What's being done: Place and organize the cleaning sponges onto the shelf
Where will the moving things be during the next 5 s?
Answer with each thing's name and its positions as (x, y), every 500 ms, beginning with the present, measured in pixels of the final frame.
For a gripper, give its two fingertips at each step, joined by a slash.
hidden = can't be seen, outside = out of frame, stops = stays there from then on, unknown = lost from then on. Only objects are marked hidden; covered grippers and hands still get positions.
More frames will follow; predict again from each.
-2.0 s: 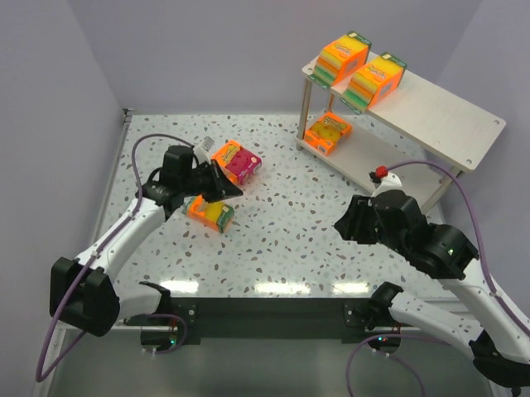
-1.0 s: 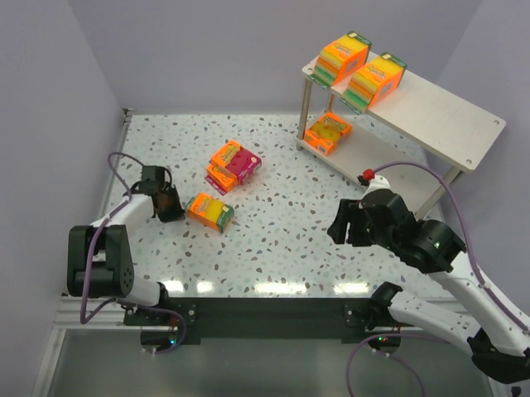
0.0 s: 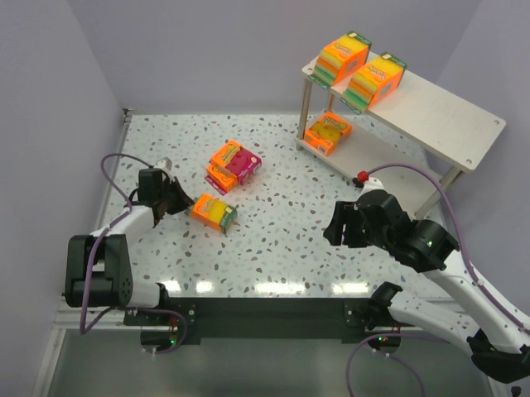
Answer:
orange, yellow and green sponge pack: (213, 213) (259, 234) (271, 243) (271, 243) (275, 243) (279, 243) (298, 202) (343, 126) (391, 97) (418, 84) (415, 85)
robot's left gripper: (192, 202)/(192, 202) (240, 233)/(240, 233) (249, 222)/(254, 220) (248, 235)/(255, 233) (255, 238)/(263, 237) (266, 237)/(266, 237) (283, 193)/(283, 193) (324, 122)/(324, 122) (372, 100)/(372, 100) (393, 92)/(393, 92) (391, 103)/(391, 103)
robot's right gripper: (326, 233)/(344, 233) (322, 233)/(340, 232) (320, 232)/(339, 231) (320, 232)/(339, 232) (320, 232)/(340, 232) (321, 232)/(340, 232) (351, 223)/(368, 227) (359, 238)/(376, 243) (357, 243)/(375, 246) stops

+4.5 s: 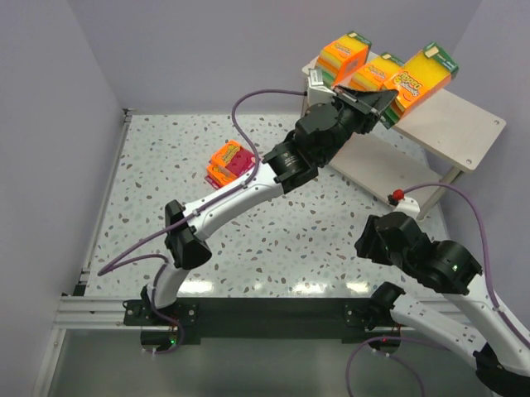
orange, yellow and green sponge pack: (418, 83) (414, 85) (411, 87) (408, 90) (408, 95) (403, 100) (403, 100) (403, 100) (406, 98) stops
robot's left gripper: (394, 91)/(394, 91) (391, 103)/(391, 103) (393, 105)/(393, 105) (389, 98)/(389, 98) (391, 97)/(392, 91) (387, 100)/(387, 100) (366, 89)/(366, 89) (377, 110)/(377, 110) (383, 107)/(383, 107) (384, 105)/(384, 105) (327, 114)/(331, 111)

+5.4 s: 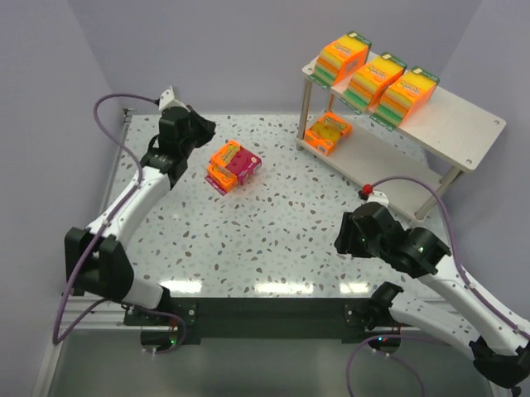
pink and orange sponge box: (237, 162) (237, 162) (247, 170) (258, 176) (263, 179) (274, 183) (289, 190) (316, 196) (353, 175) (354, 169) (318, 199)
pink and orange sponge box: (228, 173) (228, 173) (233, 180) (248, 188) (254, 192) stops
robot's left gripper: (214, 124)/(214, 124) (202, 116)/(202, 116) (223, 173)/(223, 173) (238, 197)/(238, 197) (235, 185)/(241, 181) (247, 178)/(252, 175) (265, 180)/(265, 180) (300, 198)/(300, 198) (333, 171)/(333, 171) (339, 168)/(339, 168) (302, 190)/(302, 190)
robot's right gripper: (336, 243)/(352, 244) (332, 239)/(346, 240) (331, 239)/(345, 240) (329, 242)/(343, 242) (327, 242)/(343, 242) (328, 242)/(345, 243) (336, 241)/(352, 242) (362, 226)/(375, 231) (374, 228)/(387, 234) (381, 230)/(393, 236) (379, 234)/(391, 239)

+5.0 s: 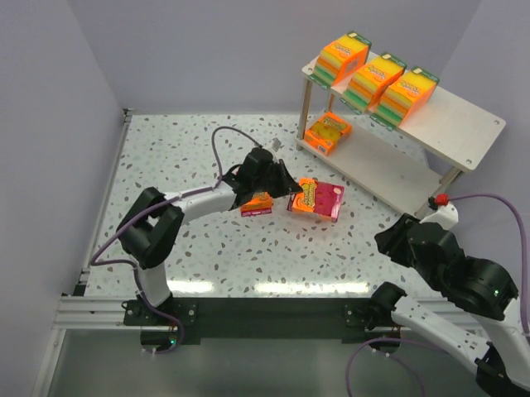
pink and orange sponge box: (316, 199) (312, 209) (308, 219) (306, 225) (304, 222) (301, 214) (315, 211) (319, 210) (319, 210) (319, 210) (328, 209)
robot's left gripper: (301, 191)/(301, 191) (291, 198)/(298, 206) (281, 207)/(307, 207) (277, 223)/(299, 207) (285, 235)/(301, 226) (284, 214)/(289, 214) (298, 192)/(308, 202) (275, 200)/(296, 199) (298, 227)/(316, 213) (306, 228)/(321, 214) (310, 223)/(315, 219)
robot's right gripper: (377, 235)/(390, 240) (362, 236)/(376, 240) (354, 234)/(372, 238) (352, 234)/(369, 238) (351, 235)/(368, 239) (353, 235)/(368, 239) (353, 236)/(369, 239) (352, 236)/(370, 240) (353, 235)/(372, 240) stops

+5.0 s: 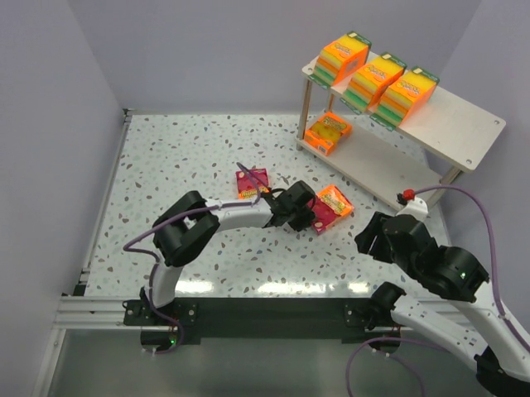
pink and orange sponge box: (329, 208) (341, 192) (354, 167) (359, 148) (359, 151) stops
robot's left gripper: (310, 223)/(315, 219) (325, 204)/(331, 200) (341, 182)/(346, 177) (345, 168)/(349, 162) (346, 171)/(350, 163) (349, 168)/(356, 155) (299, 166)/(308, 156) (249, 140)/(266, 143) (243, 159)/(254, 171) (244, 170)/(254, 182) (245, 177)/(247, 178)
robot's right gripper: (357, 237)/(374, 242) (371, 237)/(388, 242) (377, 233)/(394, 239) (379, 232)/(395, 239) (379, 233)/(396, 239) (379, 232)/(396, 239) (377, 235)/(395, 243) (370, 239)/(388, 245) stops

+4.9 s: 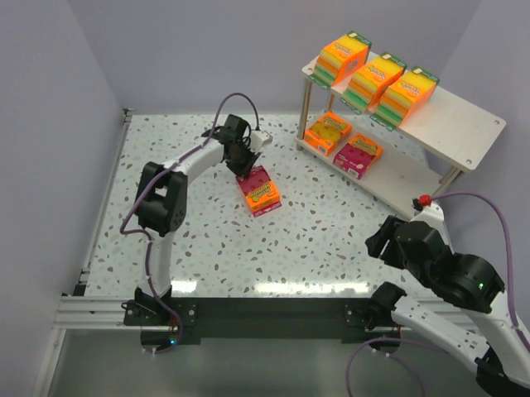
pink and orange sponge box: (258, 191) (272, 208) (306, 207) (304, 218) (303, 216) (300, 213) (296, 210) (307, 214) (341, 225) (372, 206) (390, 190)
robot's left gripper: (245, 175)/(247, 177) (242, 212)/(245, 211) (282, 215)/(286, 212) (282, 231)/(294, 225) (278, 227)/(291, 224) (265, 216)/(282, 212) (266, 212)/(285, 211) (276, 206)/(280, 206) (302, 216)/(303, 216) (348, 206)/(349, 206) (367, 203)/(367, 202)
robot's right gripper: (368, 240)/(387, 246) (368, 242)/(386, 248) (370, 243)/(389, 249) (371, 242)/(389, 249) (370, 242)/(389, 248) (370, 242)/(389, 248) (371, 241)/(390, 248) (372, 240)/(391, 247) (383, 227)/(401, 235) (392, 219)/(409, 227) (395, 218)/(411, 227)

